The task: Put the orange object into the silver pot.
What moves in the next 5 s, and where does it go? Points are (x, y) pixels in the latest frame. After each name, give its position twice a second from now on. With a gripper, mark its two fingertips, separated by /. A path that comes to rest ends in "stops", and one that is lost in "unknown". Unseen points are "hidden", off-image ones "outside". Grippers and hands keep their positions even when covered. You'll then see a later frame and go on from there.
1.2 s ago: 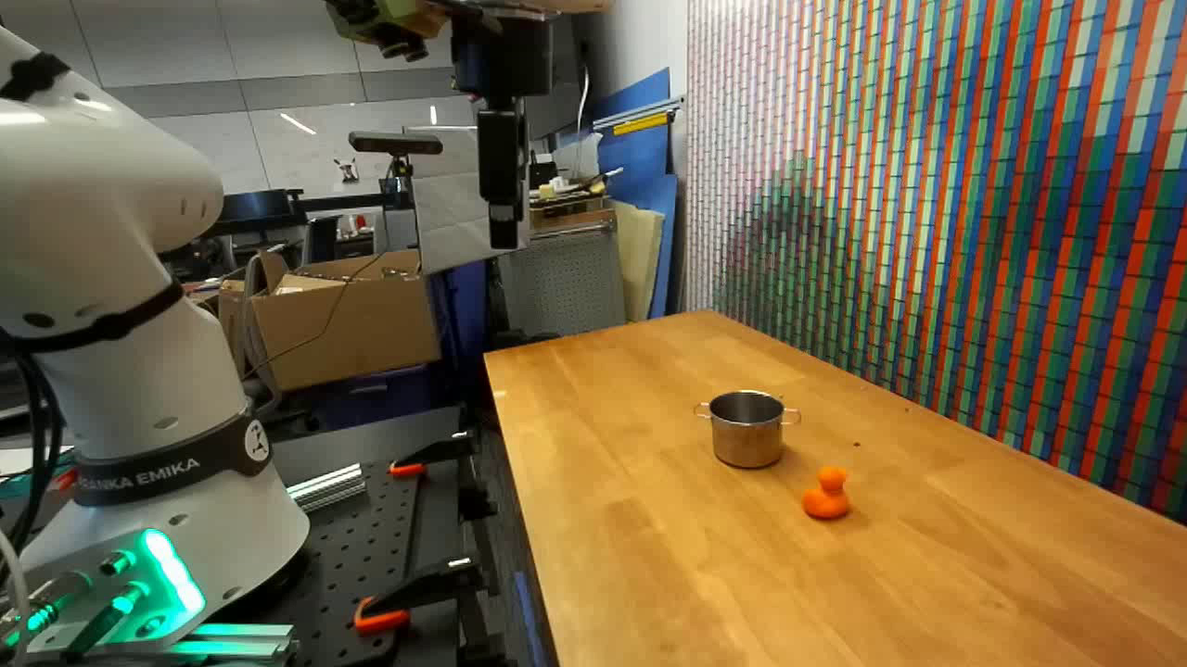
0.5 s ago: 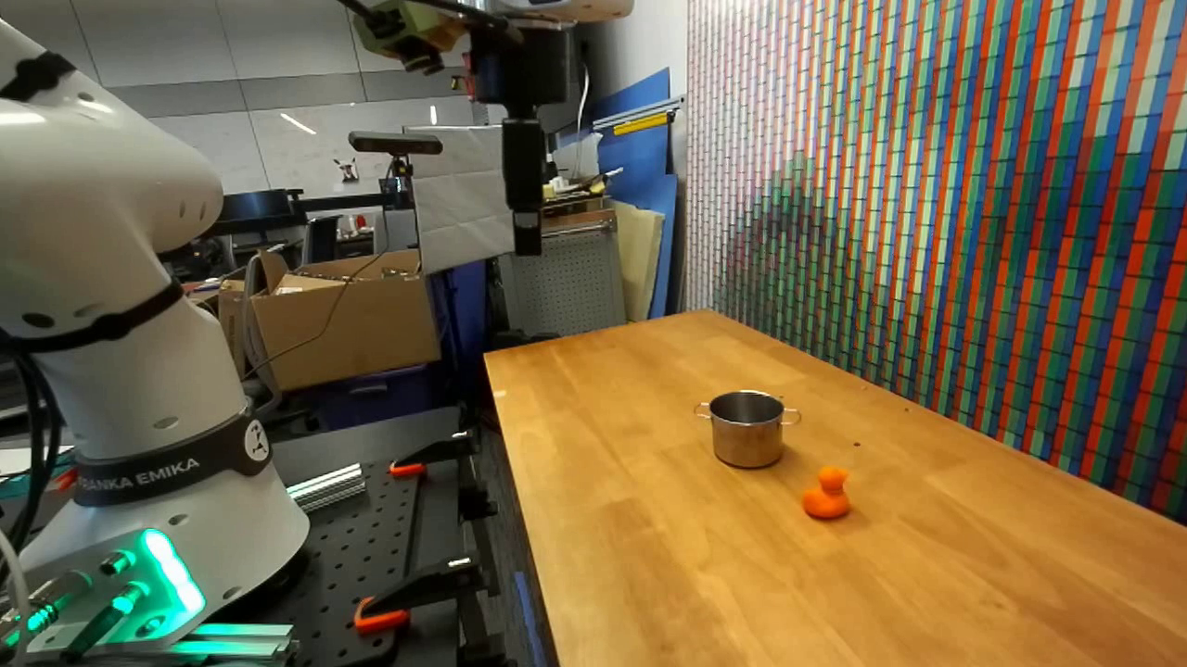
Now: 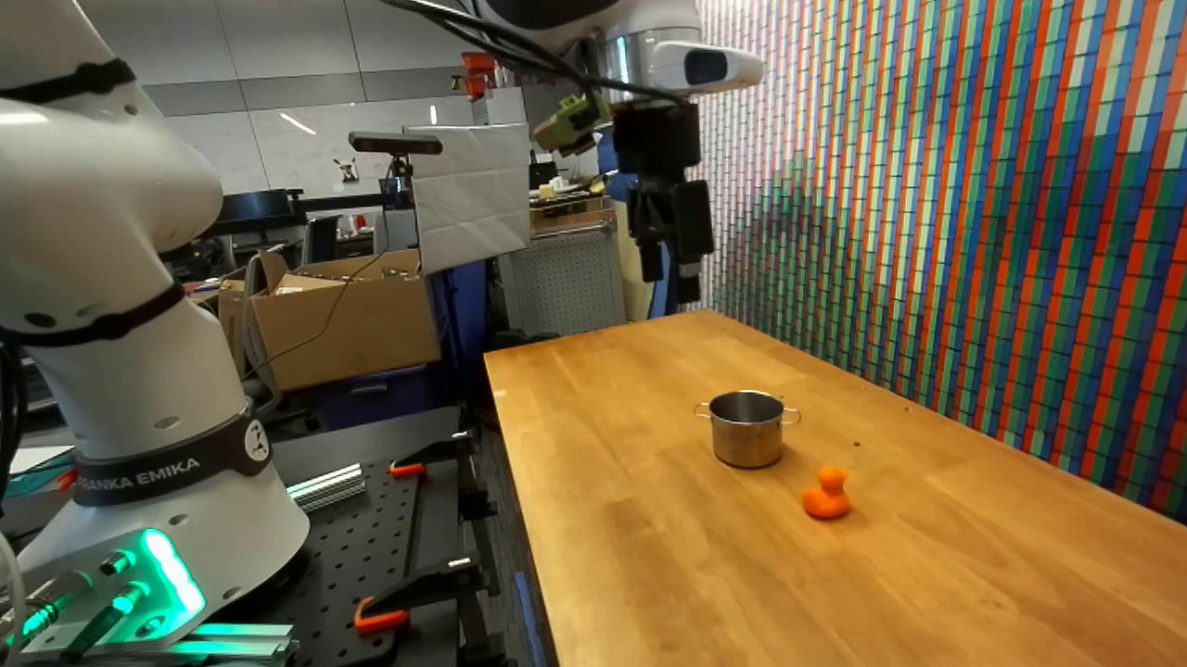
orange rubber duck: (827, 495) (827, 495) (827, 495) (827, 495) (827, 476) (827, 441) (802, 357) (760, 337) (741, 367) (742, 395) (743, 422)
gripper: (689, 302)/(656, 284) (815, 383)/(763, 356) (866, 457)/(809, 421) (856, 504)/(802, 462) (840, 501)/(814, 480) (849, 473)/(835, 462) (819, 342)/(807, 333) (772, 339)/(762, 329) (747, 371)/(739, 360) (752, 399)/(743, 388) (751, 431)/(741, 420)

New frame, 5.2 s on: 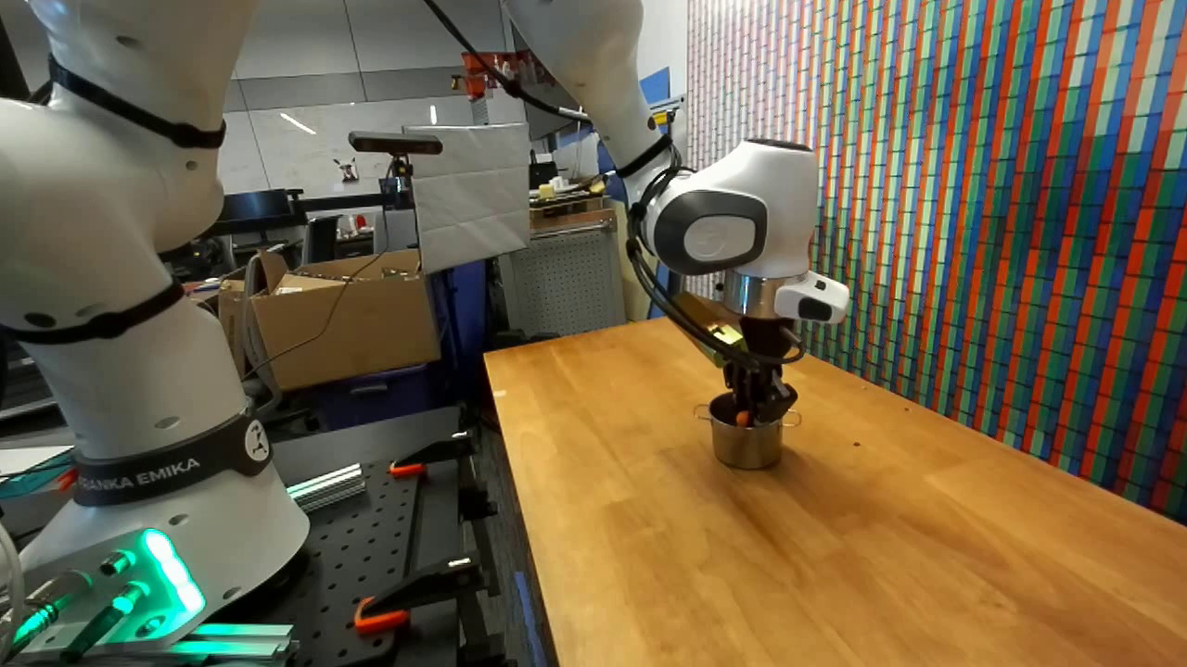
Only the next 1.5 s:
gripper: (754, 436)/(743, 425) (782, 423)/(750, 393) (841, 298)/(791, 274) (810, 201)/(758, 190)

